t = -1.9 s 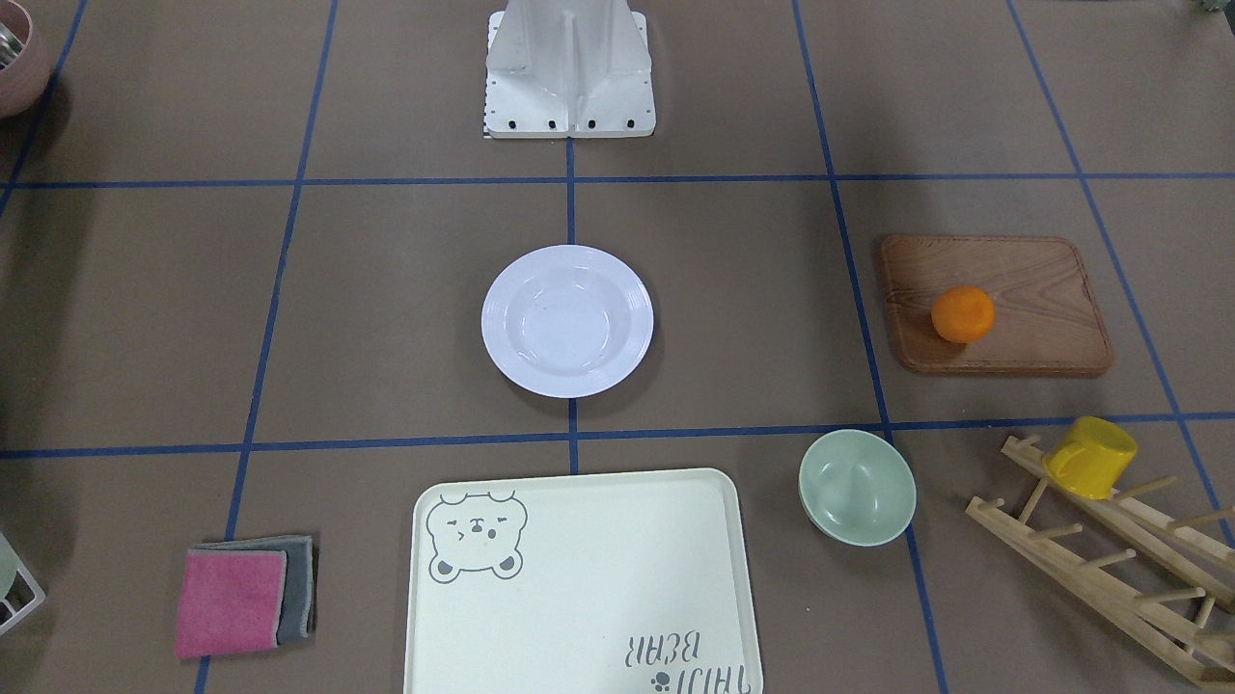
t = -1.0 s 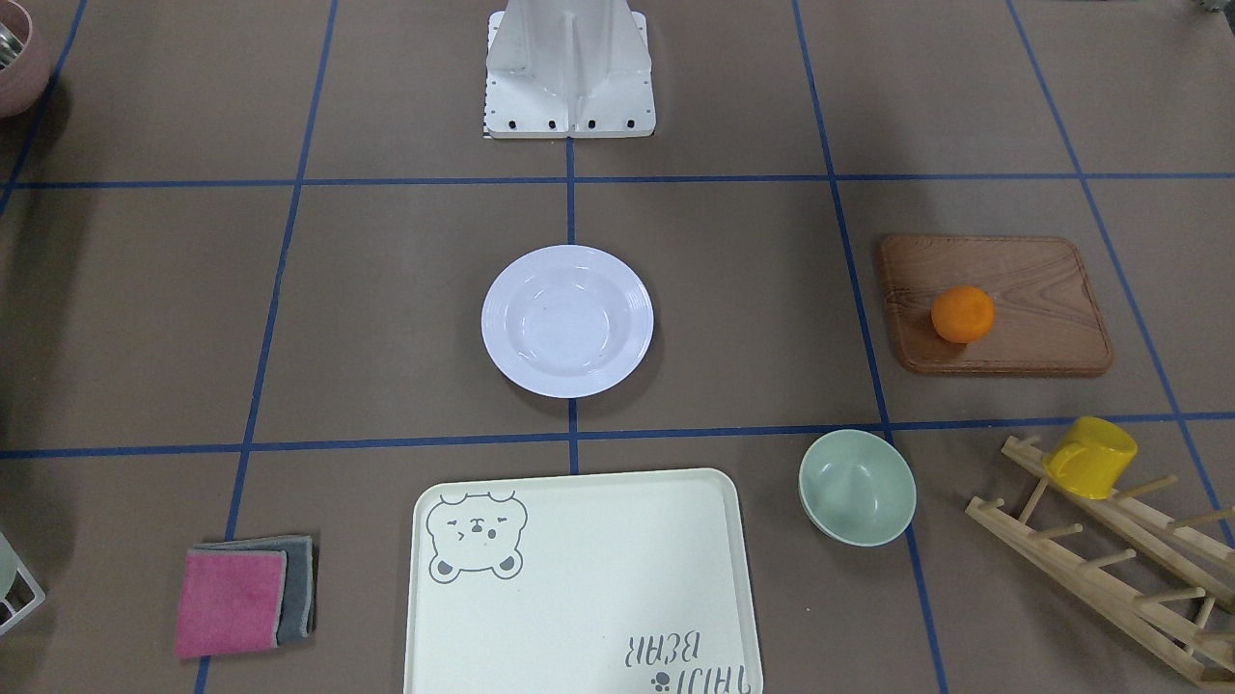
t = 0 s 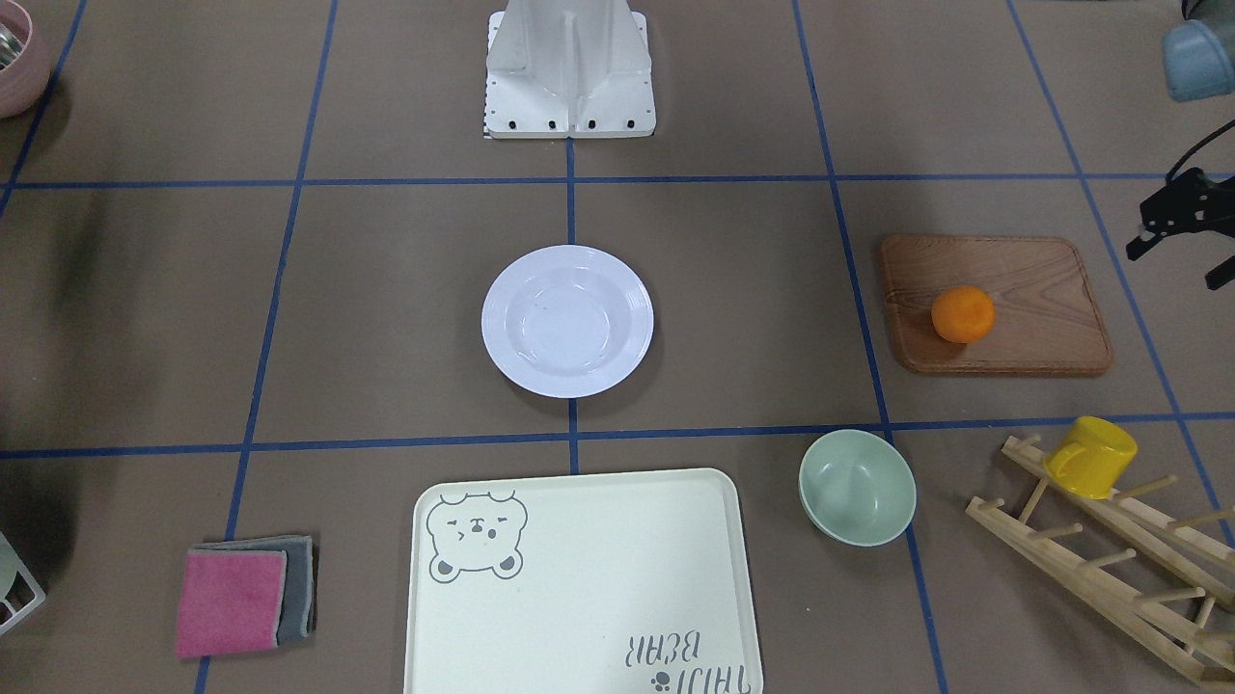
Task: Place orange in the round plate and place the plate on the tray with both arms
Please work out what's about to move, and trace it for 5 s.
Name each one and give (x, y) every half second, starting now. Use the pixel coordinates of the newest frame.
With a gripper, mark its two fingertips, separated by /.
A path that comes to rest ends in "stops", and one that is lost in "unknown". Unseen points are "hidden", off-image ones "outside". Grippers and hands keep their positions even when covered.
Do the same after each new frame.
orange: (963, 314) (963, 314) (963, 314) (963, 314) (942, 315) (892, 315) (842, 316) (659, 286) (559, 283) stops
robot's left gripper: (1207, 284)/(1132, 257) (1061, 314)/(991, 297) (1014, 319)/(946, 305) (1006, 323)/(940, 310) (994, 325)/(930, 310) (977, 324)/(924, 311) (876, 327)/(821, 316) (680, 296)/(623, 287) (573, 290)/(518, 285) (566, 306)/(512, 301) (611, 351)/(553, 350)

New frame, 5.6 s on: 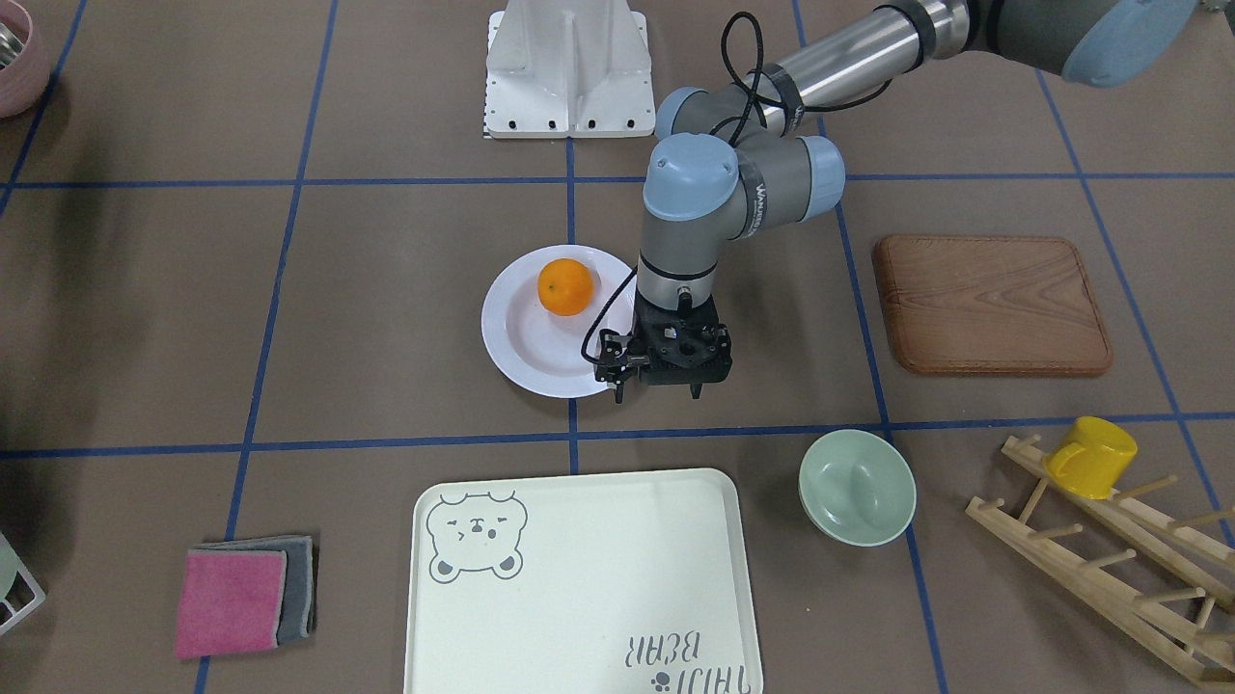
orange: (565, 287) (539, 310) (535, 312) (536, 310) stops
robot's left gripper: (692, 399)/(622, 402) (744, 397)/(673, 392) (815, 351)/(741, 339) (1034, 300)/(945, 283) (1195, 304)/(1114, 284) outside/(1179, 294) outside/(1191, 283) outside/(1191, 281) outside/(1190, 275) stops
robot's right gripper: outside outside outside outside outside (126, 256)/(93, 253) (352, 264)/(325, 261) (453, 250)/(428, 250) (475, 263)/(453, 261) (490, 285)/(470, 280) (501, 286)/(485, 283)

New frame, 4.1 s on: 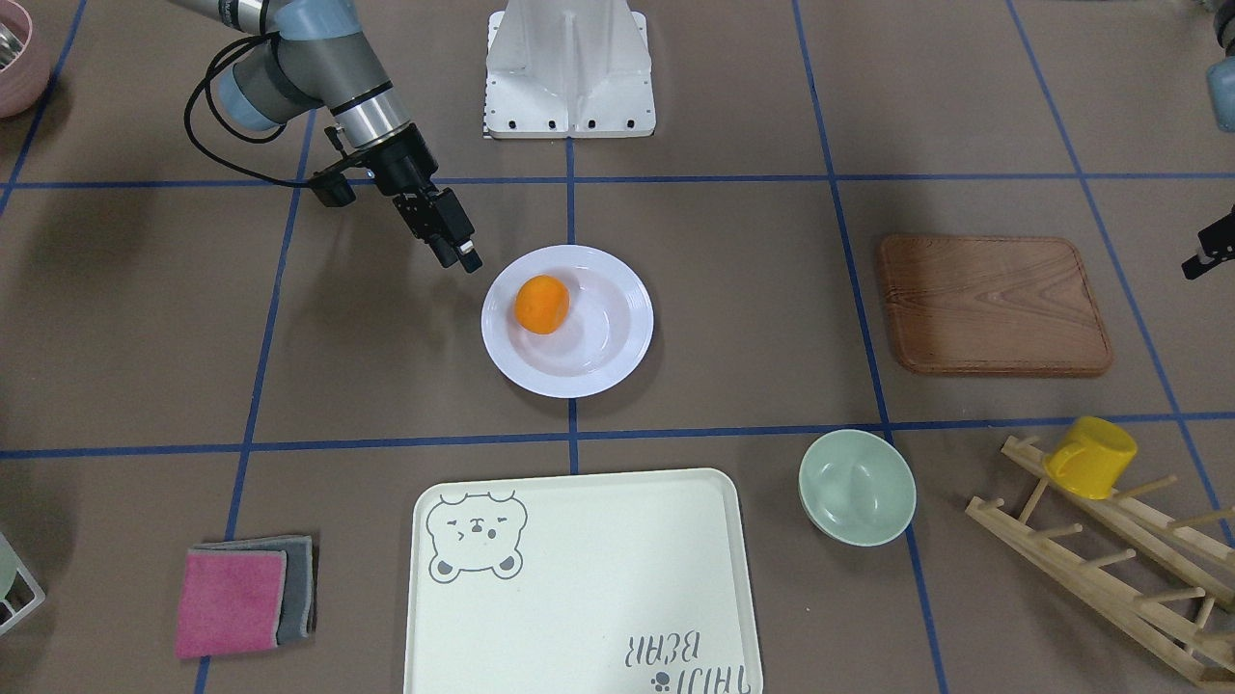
orange: (542, 303) (541, 302) (541, 301) (540, 301) (537, 300) (545, 312) (563, 334) (573, 353) (572, 369) (571, 384) (575, 500)
white round plate: (567, 320) (567, 320) (567, 320) (567, 320) (567, 319) (567, 323) (566, 331) (564, 341) (559, 354) (554, 367) (558, 476)
robot's right gripper: (477, 268)/(455, 265) (494, 287)/(474, 283) (504, 286)/(489, 283) (510, 283)/(498, 281) (511, 286)/(503, 285) (515, 289)/(511, 288) (514, 287)/(512, 287) (496, 300)/(495, 300) (494, 298)/(493, 299) (481, 314)/(480, 315) (481, 418)/(481, 418)

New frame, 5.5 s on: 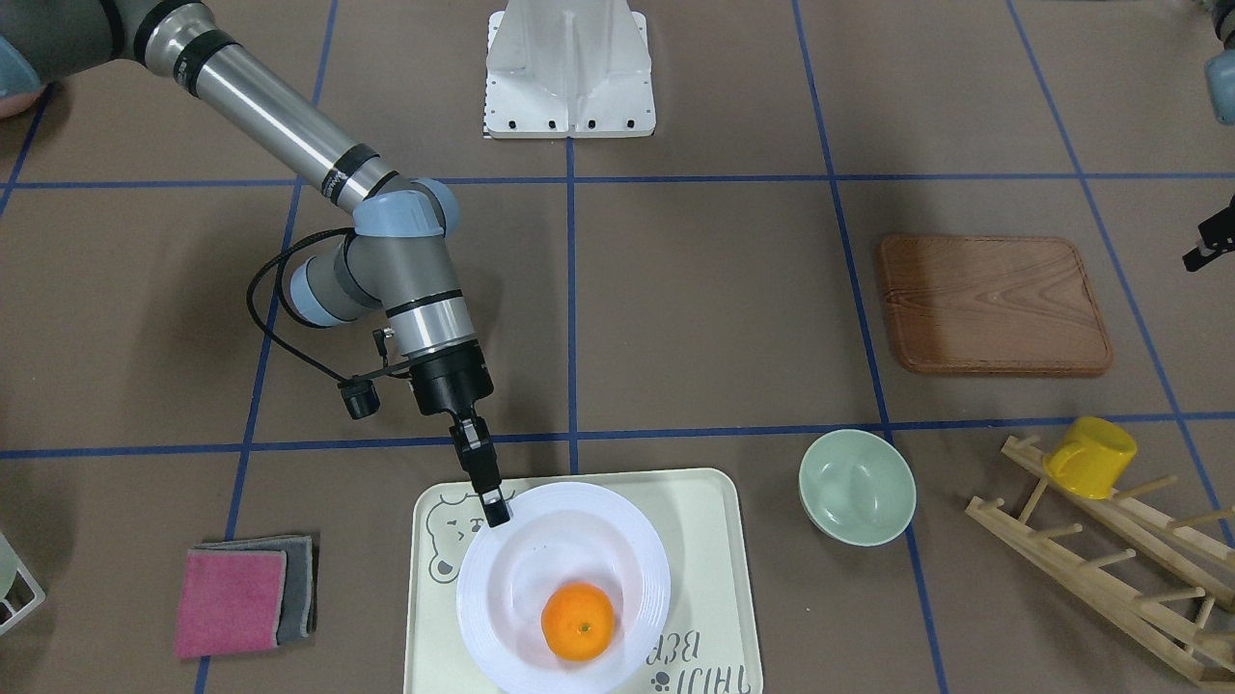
orange: (579, 623) (570, 642) (560, 639) stops
robot's left gripper: outside/(1191, 266) outside/(1191, 266) outside/(1191, 266) outside/(1194, 267) outside/(1212, 257) outside outside stops
robot's right gripper: (501, 519)/(501, 518) (494, 549)/(490, 542) (480, 481)/(442, 463) (328, 460)/(251, 445) (24, 445)/outside outside outside outside outside outside outside

